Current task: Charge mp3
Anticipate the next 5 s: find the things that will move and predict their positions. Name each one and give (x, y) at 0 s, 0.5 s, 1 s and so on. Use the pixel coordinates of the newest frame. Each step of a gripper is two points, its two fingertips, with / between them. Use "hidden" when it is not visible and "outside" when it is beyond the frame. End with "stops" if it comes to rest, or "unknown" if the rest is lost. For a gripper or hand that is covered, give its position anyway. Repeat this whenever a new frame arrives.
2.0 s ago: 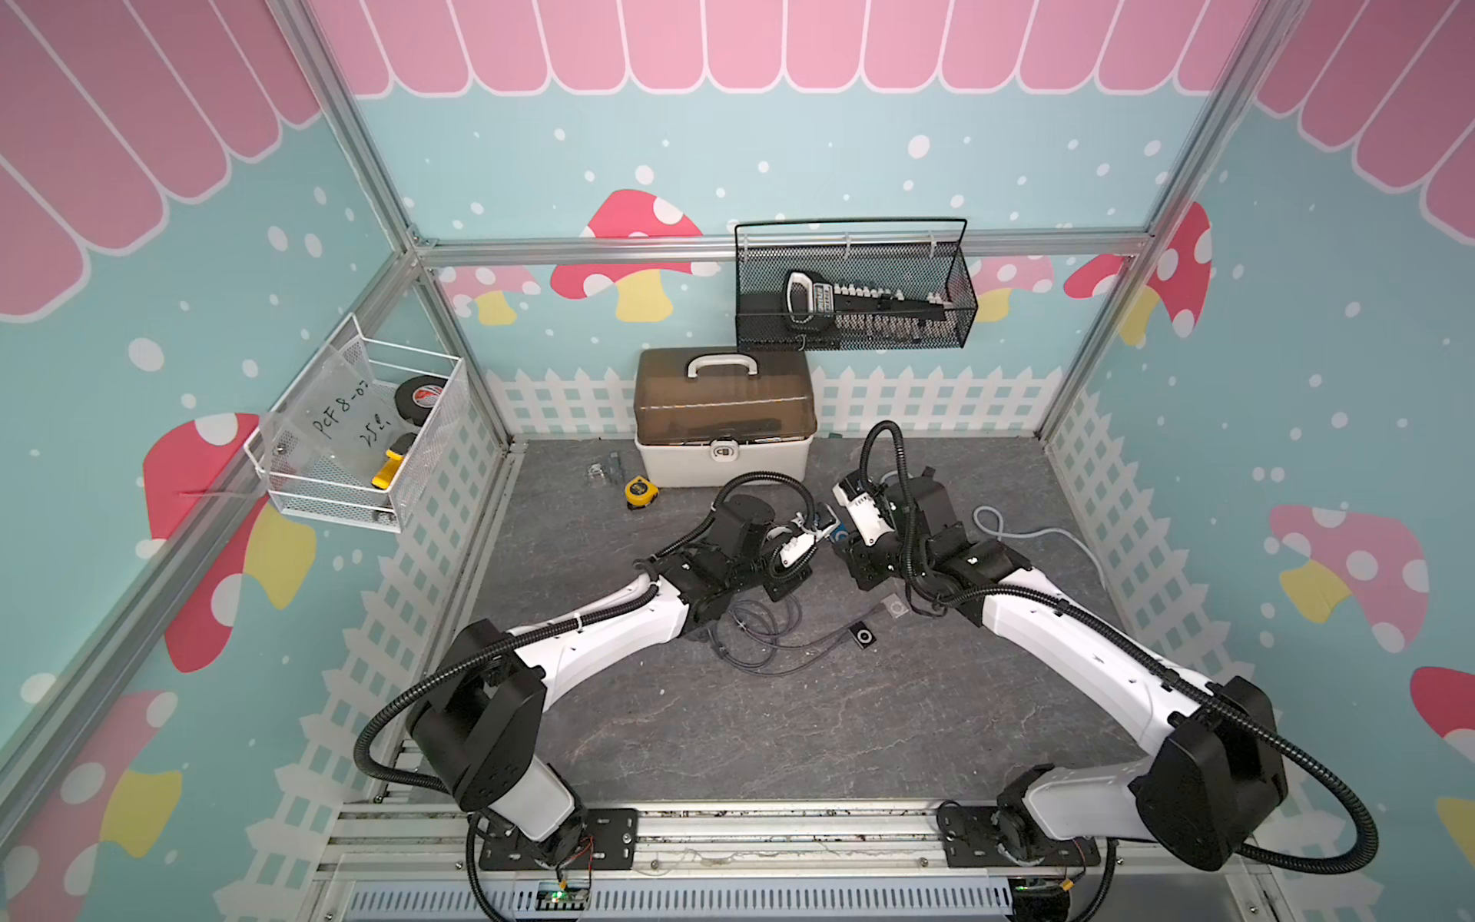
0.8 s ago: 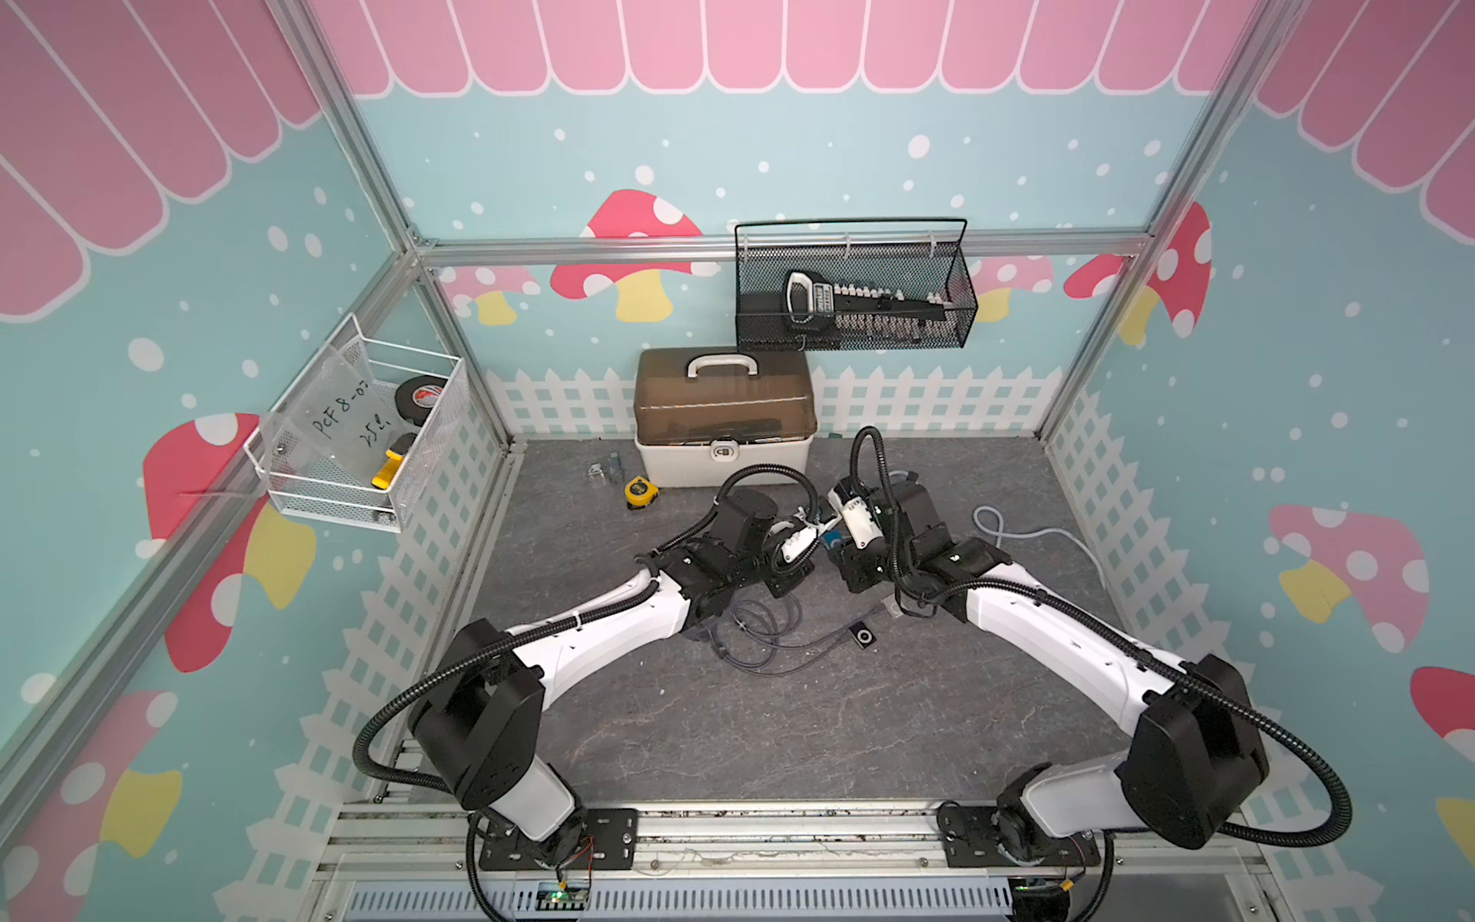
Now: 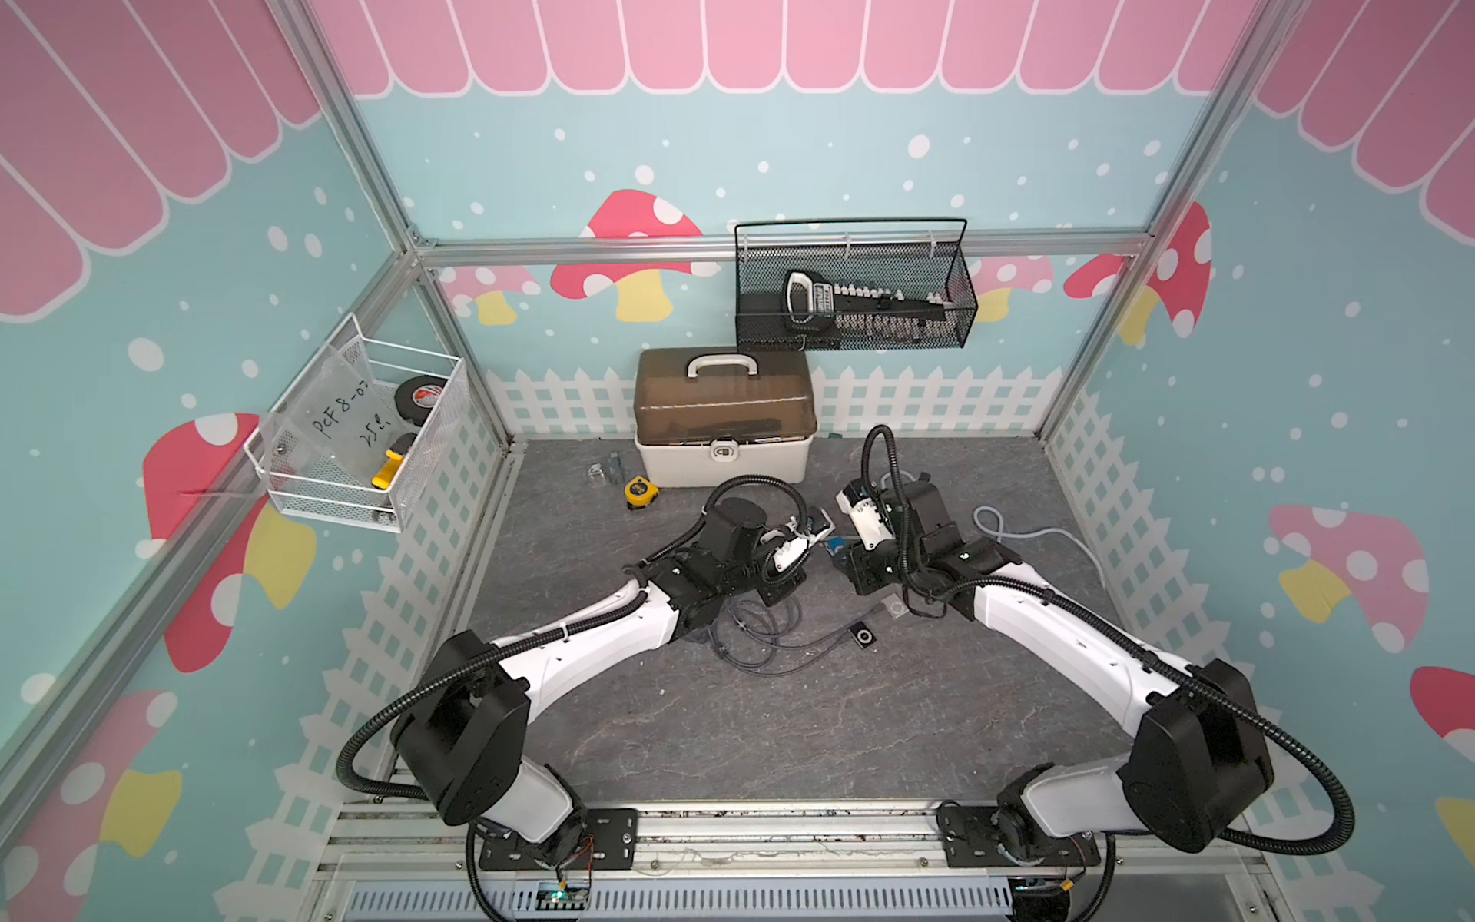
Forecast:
robot's left gripper: (807, 551)/(808, 551) (809, 552)/(810, 553) (809, 552)/(810, 553) (811, 554)/(811, 555) (812, 557)/(813, 558) (811, 564)/(811, 565) (809, 567)/(810, 568) (817, 563)/(818, 564) (824, 562)/(824, 563) (830, 564)/(830, 565) (825, 576)/(825, 577)

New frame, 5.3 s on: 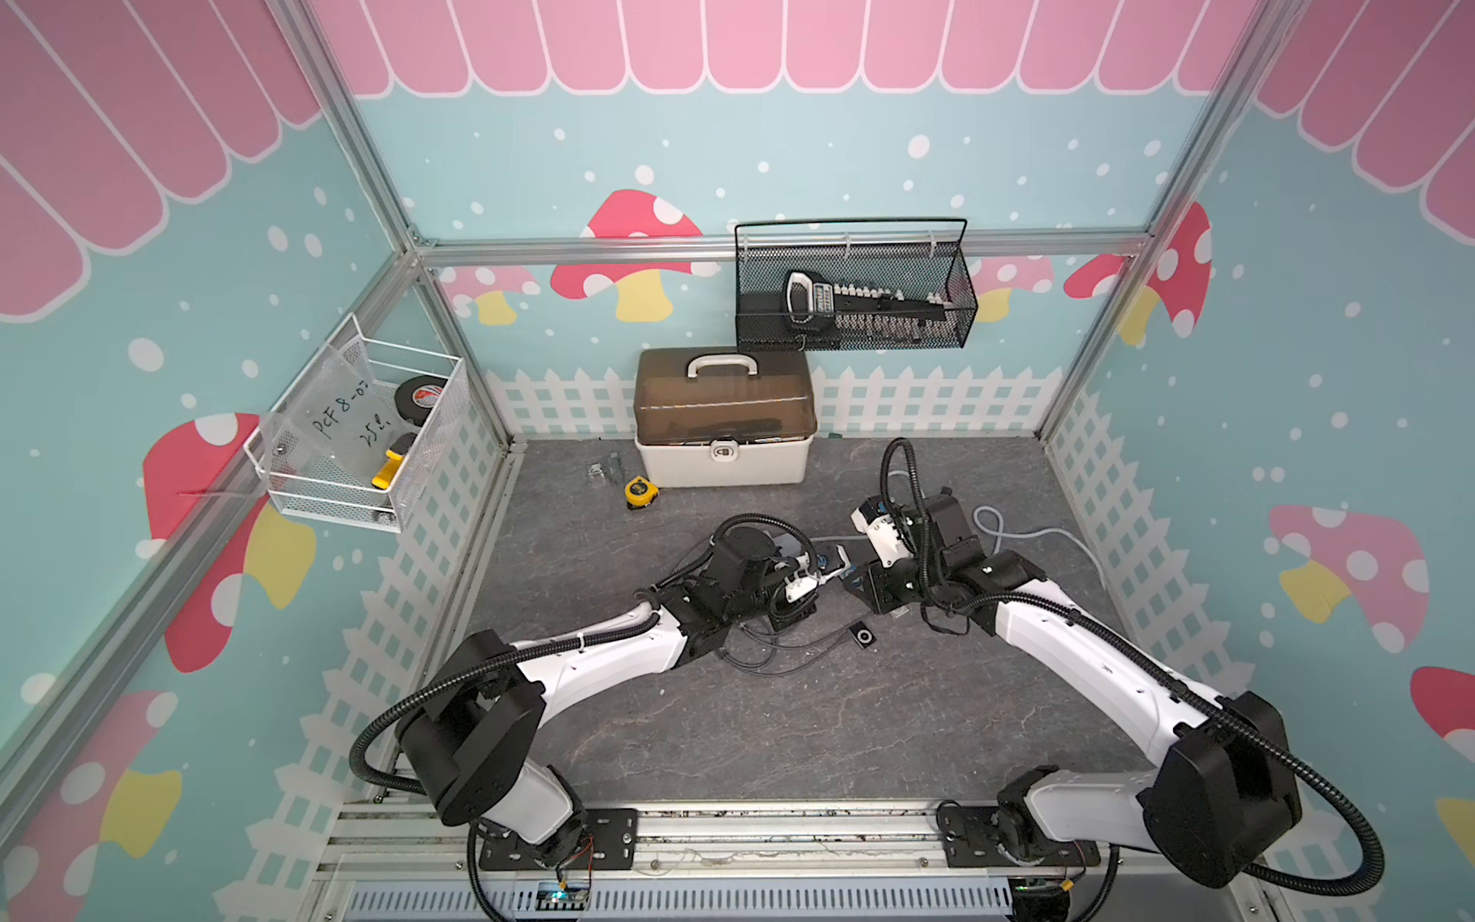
robot's right gripper: (845, 583)/(855, 579) (845, 590)/(855, 587) (846, 591)/(856, 587) (854, 585)/(864, 581) (874, 587)/(885, 581) (868, 597)/(879, 590) stops

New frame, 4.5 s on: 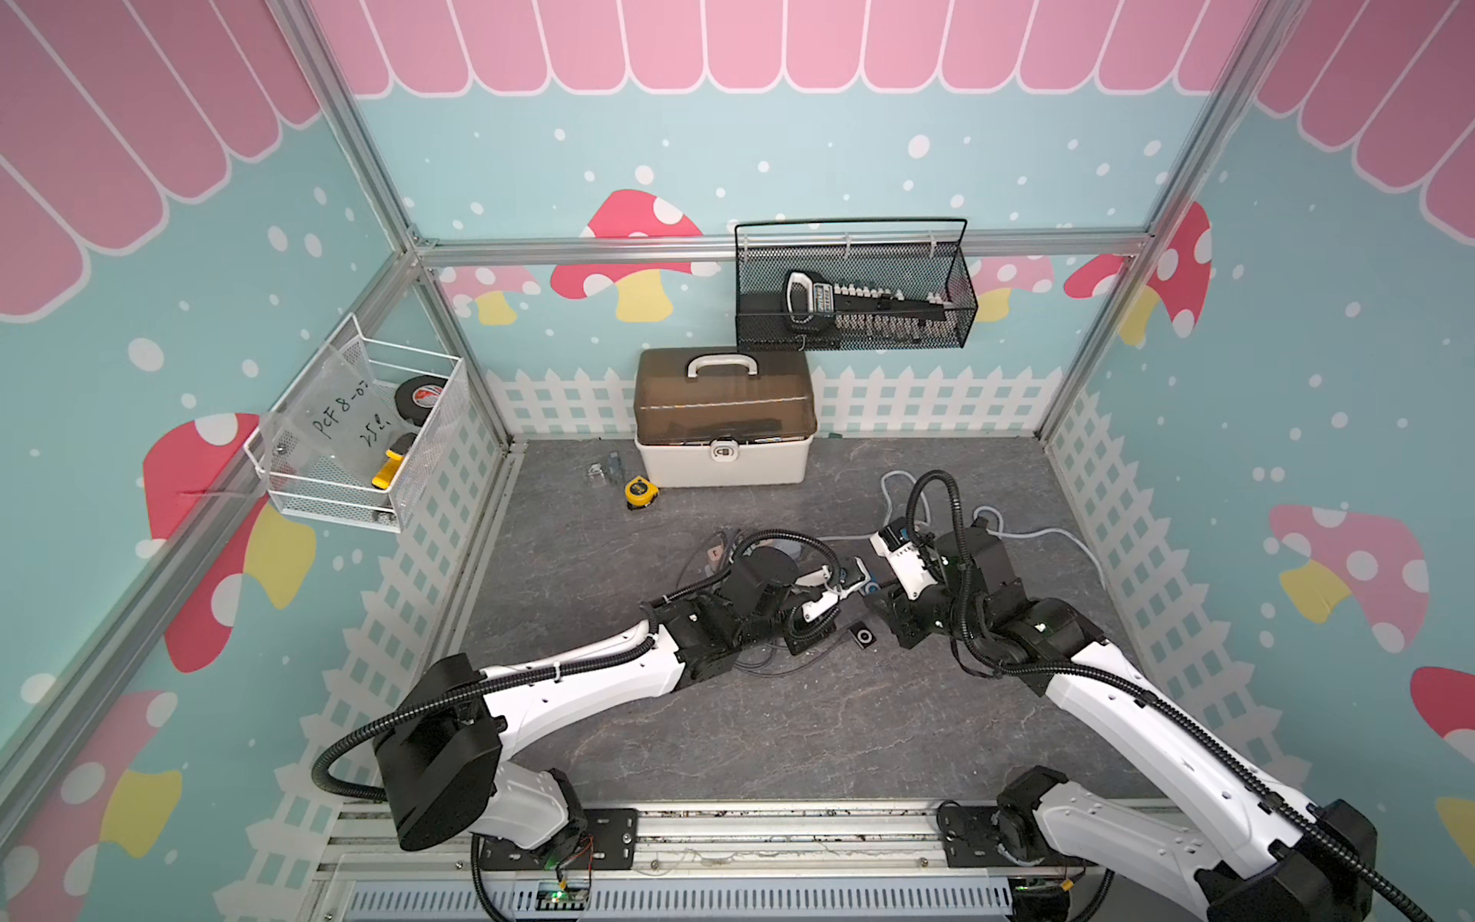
robot's left gripper: (840, 594)/(841, 595) (844, 593)/(845, 593) (848, 590)/(849, 591) (846, 593)/(846, 594) (840, 583)/(850, 601) (800, 519)/(826, 548) (732, 483)/(766, 499) (718, 491)/(755, 507) (649, 475)/(693, 483) (559, 567)/(618, 563) (561, 557)/(617, 551)
robot's right gripper: (867, 599)/(878, 592) (868, 598)/(879, 592) (869, 596)/(880, 590) (866, 599)/(877, 593) (864, 604)/(875, 599) (865, 589)/(876, 585) (870, 587)/(881, 584) (854, 584)/(884, 575) (872, 524)/(928, 508) (955, 581)/(1014, 577) (952, 562)/(1010, 562)

